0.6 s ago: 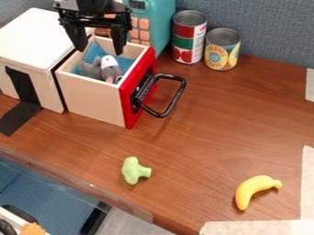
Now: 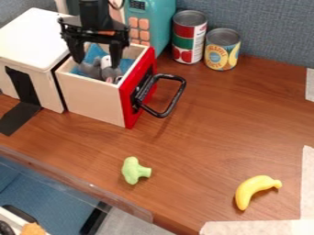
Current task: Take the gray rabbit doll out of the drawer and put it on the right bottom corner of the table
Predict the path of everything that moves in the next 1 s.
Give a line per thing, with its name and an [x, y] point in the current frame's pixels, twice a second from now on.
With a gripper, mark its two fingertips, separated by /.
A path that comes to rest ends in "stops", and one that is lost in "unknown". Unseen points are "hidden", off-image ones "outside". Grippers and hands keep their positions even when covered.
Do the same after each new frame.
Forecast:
black robot gripper: [79, 63]/[115, 68] [88, 76]/[118, 79] [94, 64]/[113, 65]

